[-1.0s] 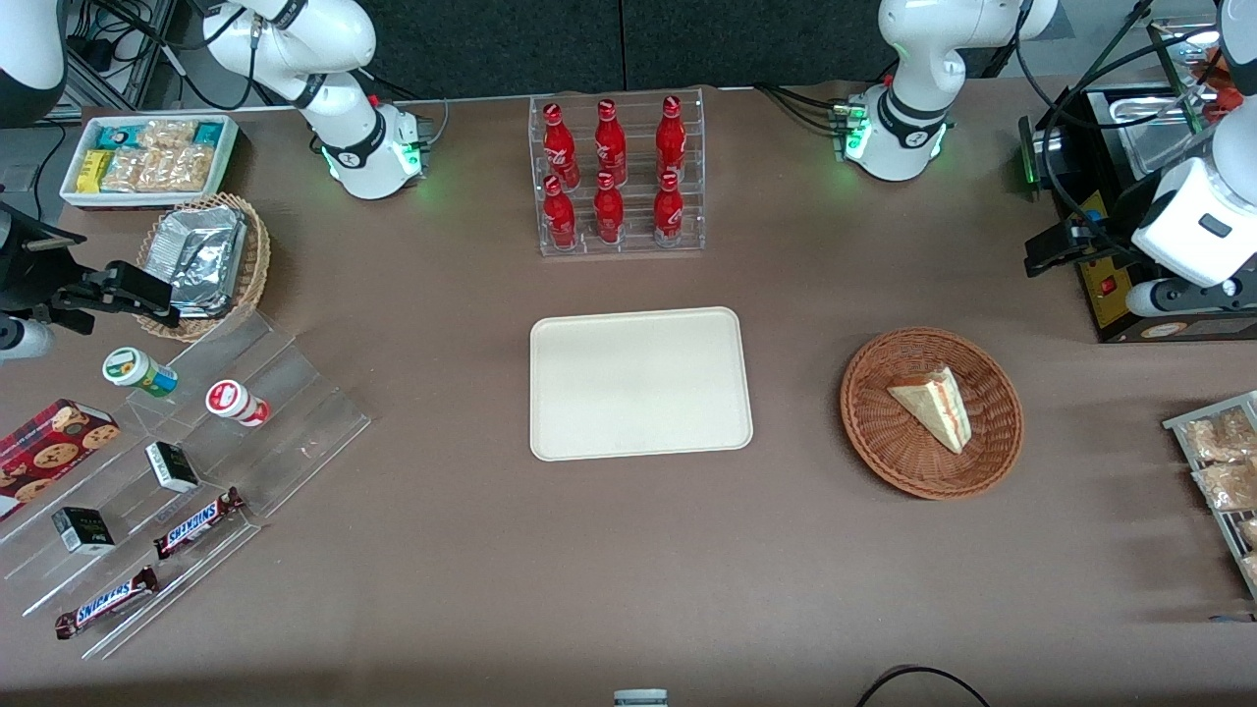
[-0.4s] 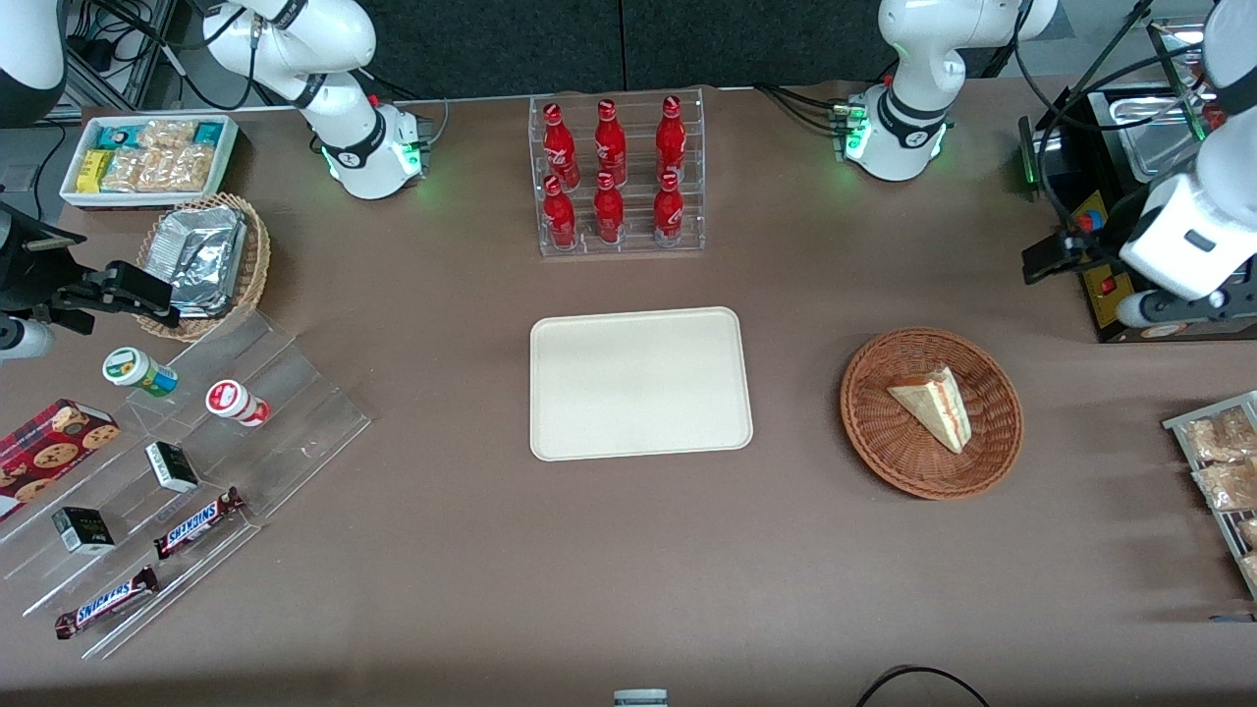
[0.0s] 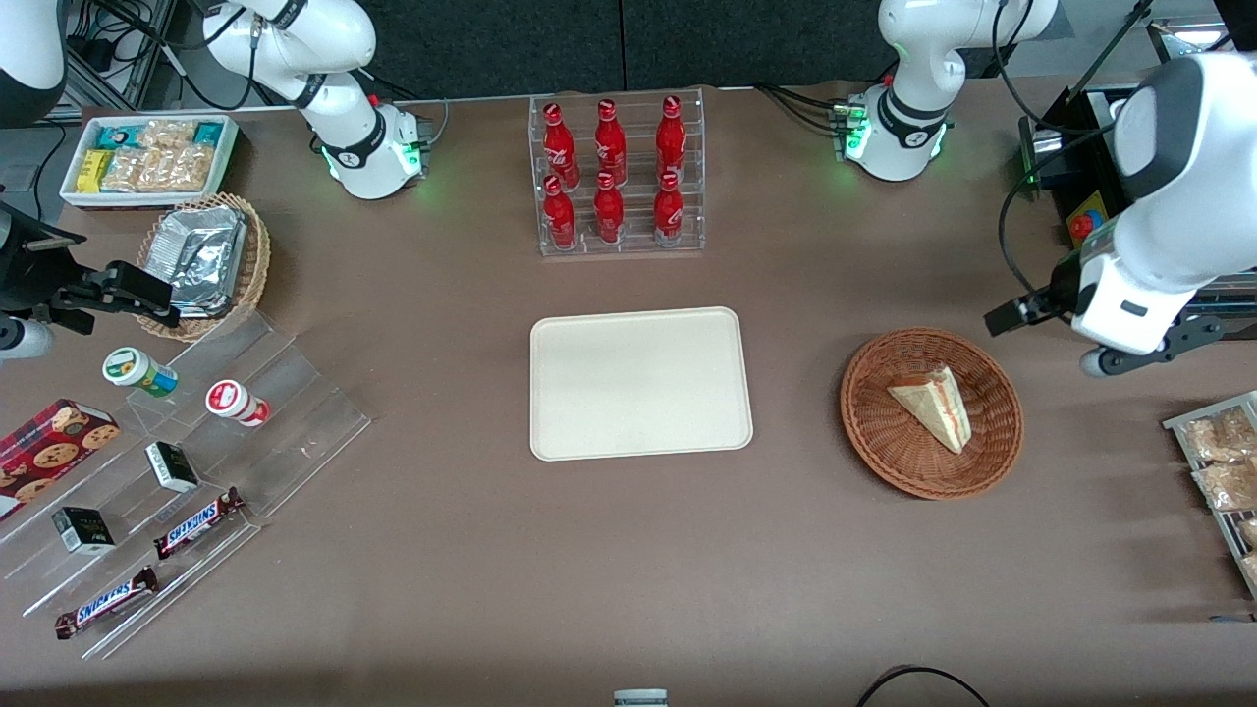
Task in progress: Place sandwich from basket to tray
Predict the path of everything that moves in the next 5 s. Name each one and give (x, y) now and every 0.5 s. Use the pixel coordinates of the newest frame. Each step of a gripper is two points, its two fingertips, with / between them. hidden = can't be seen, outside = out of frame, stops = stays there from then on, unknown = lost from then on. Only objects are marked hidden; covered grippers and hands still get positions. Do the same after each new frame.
triangular sandwich: (935, 405) (935, 405) (935, 405) (935, 405) (935, 405) (935, 405) (940, 401) (924, 389) (843, 382) (755, 385) (691, 383)
gripper: (993, 329)/(1057, 306) (964, 382)/(1013, 351) (948, 407)/(990, 373) (932, 410)/(971, 377) (924, 407)/(962, 374) (921, 406)/(947, 382) (931, 396)/(942, 385) (919, 373)/(927, 368) (837, 358)/(846, 354) (747, 356)/(756, 355) (688, 357)/(697, 357)

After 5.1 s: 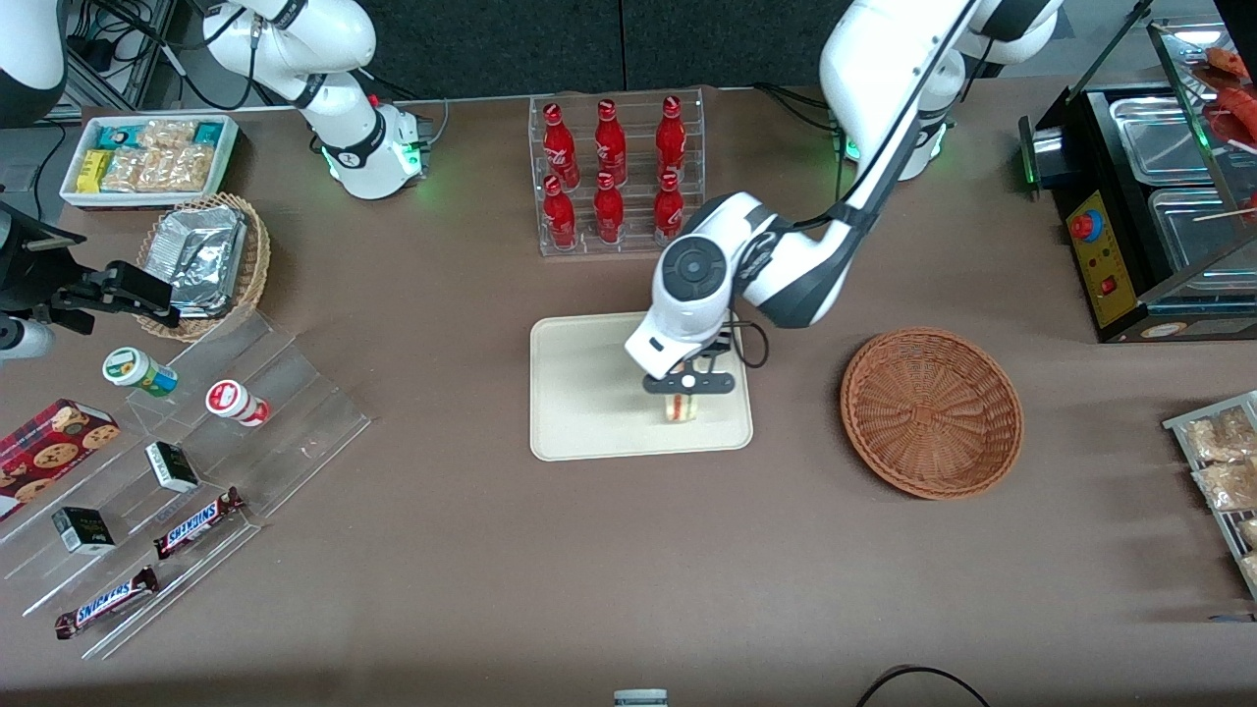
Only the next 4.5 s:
triangular sandwich: (680, 383) (651, 385) stops
gripper: (680, 358)/(688, 358) (651, 362)/(660, 363) (643, 363)/(652, 364) (635, 365)/(665, 366) (621, 366)/(673, 366) (625, 355)/(681, 353) (690, 377)/(752, 364) (777, 406)/(840, 389) (887, 359)/(958, 349) (977, 274)/(1055, 283)

